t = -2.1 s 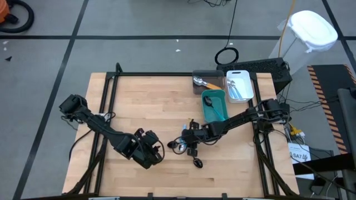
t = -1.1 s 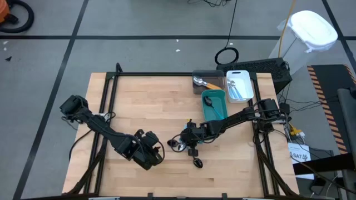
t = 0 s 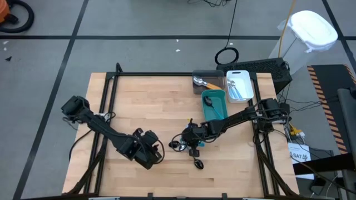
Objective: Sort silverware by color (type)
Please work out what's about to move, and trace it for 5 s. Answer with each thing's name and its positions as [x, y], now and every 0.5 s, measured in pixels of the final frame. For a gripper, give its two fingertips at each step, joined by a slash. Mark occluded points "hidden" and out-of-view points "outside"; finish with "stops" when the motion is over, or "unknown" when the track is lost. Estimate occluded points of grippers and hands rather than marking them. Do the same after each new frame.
robot's left gripper: [155, 140]/[158, 145] [158, 139]/[161, 144] [157, 141]/[160, 142] [162, 139]/[167, 140] [170, 145]/[176, 148] [169, 144]/[173, 146] [170, 142]/[176, 145] [172, 141]/[173, 142] [172, 143]/[175, 144] [173, 144]/[174, 144] [176, 147]/[176, 147]
robot's right gripper: [185, 144]/[185, 144] [186, 144]/[186, 144] [186, 144]/[186, 144] [185, 144]/[185, 144] [186, 144]/[186, 144] [186, 144]/[186, 144] [186, 144]/[186, 144] [185, 144]/[185, 144] [185, 144]/[185, 144] [185, 144]/[185, 144] [188, 139]/[188, 136]

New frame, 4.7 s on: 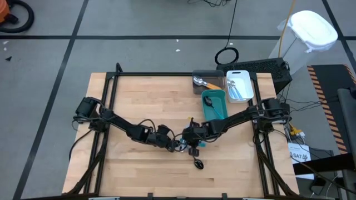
black spoon with teal handle: [188, 144] [191, 146] [199, 137] [204, 132] [206, 128] [207, 132] [207, 134] [206, 137] [206, 139] [208, 144] [214, 144]
robot's left gripper: [174, 144]/[174, 144] [176, 146]/[176, 146] [184, 138]/[184, 138] [186, 130]/[186, 131] [188, 128]/[188, 128] [189, 133]/[189, 133] [189, 134]/[189, 134] [188, 137]/[188, 137] [188, 135]/[191, 136] [189, 131]/[194, 132] [186, 104]/[191, 107]
robot's right gripper: [186, 143]/[186, 143] [192, 138]/[193, 132] [201, 132]/[203, 126] [206, 134]/[208, 127] [213, 138]/[215, 127] [218, 133]/[219, 123] [218, 133]/[219, 127] [217, 136]/[217, 134] [216, 138]/[216, 136] [220, 146]/[220, 144] [225, 149]/[225, 146]

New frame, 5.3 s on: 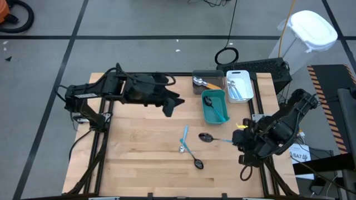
black spoon with teal handle: [221, 140] [221, 128] [221, 116] [221, 103] [216, 108] [213, 107] [214, 107] hidden hidden hidden hidden
robot's left gripper: [180, 96]/[185, 101] [181, 111]/[184, 119] [184, 114]/[186, 124] [185, 112]/[187, 121] [187, 144]/[188, 153] [186, 135]/[187, 145] [182, 121]/[185, 129] [181, 117]/[184, 124] stops
robot's right gripper: [234, 143]/[234, 141] [235, 136]/[236, 134] [230, 122]/[231, 120] [227, 114]/[229, 113] [221, 118]/[223, 117] [220, 113]/[222, 113] [223, 106]/[225, 105] [223, 108]/[224, 106] [224, 113]/[226, 112] [223, 113]/[224, 111] [221, 110]/[223, 109]

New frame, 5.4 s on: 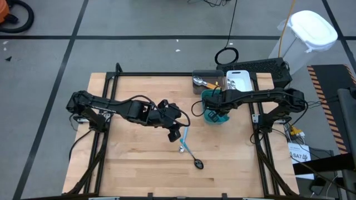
robot's left gripper: [181, 117]/[184, 124] [177, 121]/[180, 129] [171, 134]/[173, 142] [171, 143]/[174, 151] [174, 136]/[179, 141] [182, 133]/[188, 138] [180, 133]/[186, 138] [183, 132]/[189, 135] [180, 137]/[186, 139] [184, 138]/[184, 138] [186, 140]/[187, 140]
robot's right gripper: [221, 110]/[223, 108] [218, 110]/[222, 108] [211, 126]/[213, 124] [207, 147]/[209, 144] [215, 155]/[217, 152] [219, 157]/[221, 154] [229, 151]/[230, 147] [233, 139]/[232, 134] [226, 133]/[226, 129] [222, 134]/[222, 130] [222, 135]/[223, 131]

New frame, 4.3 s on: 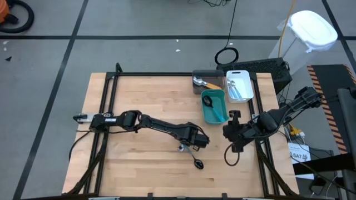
silver spoon with light blue handle: [184, 139] [184, 140] hidden hidden hidden [195, 132] [196, 134] [196, 134] [196, 134] [201, 129] [217, 104]
robot's left gripper: [183, 138]/[185, 139] [183, 138]/[183, 139] [186, 144]/[186, 145] [185, 141]/[185, 141] [184, 136]/[184, 137] [188, 135]/[188, 136] [190, 138]/[190, 139] [190, 139]/[190, 139] [189, 128]/[190, 138] [182, 118]/[184, 129] [181, 111]/[183, 122]
robot's right gripper: [224, 134]/[223, 129] [222, 134]/[223, 130] [221, 139]/[223, 135] [215, 137]/[216, 133] [205, 139]/[208, 132] [201, 140]/[203, 131] [201, 139]/[202, 132] [201, 139]/[201, 137] [203, 138]/[204, 136] [210, 133]/[211, 130] [224, 109]/[226, 107]

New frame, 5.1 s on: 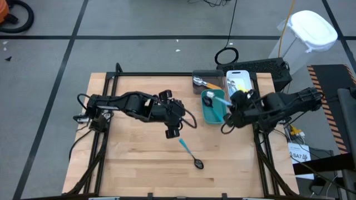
silver spoon with light blue handle: [220, 99] [239, 84] [241, 81] [239, 81] [237, 81] [237, 83] [237, 84] [237, 86] stops
robot's left gripper: [181, 109]/[183, 120] [180, 99]/[183, 109] [181, 93]/[185, 102] [186, 93]/[189, 103] [186, 96]/[189, 106] [185, 94]/[189, 103] [184, 88]/[188, 97] stops
robot's right gripper: [228, 105]/[230, 103] [243, 87]/[245, 86] [246, 89]/[248, 88] [245, 84]/[247, 83] [239, 82]/[241, 81] [238, 83]/[240, 82] [238, 86]/[240, 85] [238, 88]/[241, 87] [239, 90]/[241, 89] stops

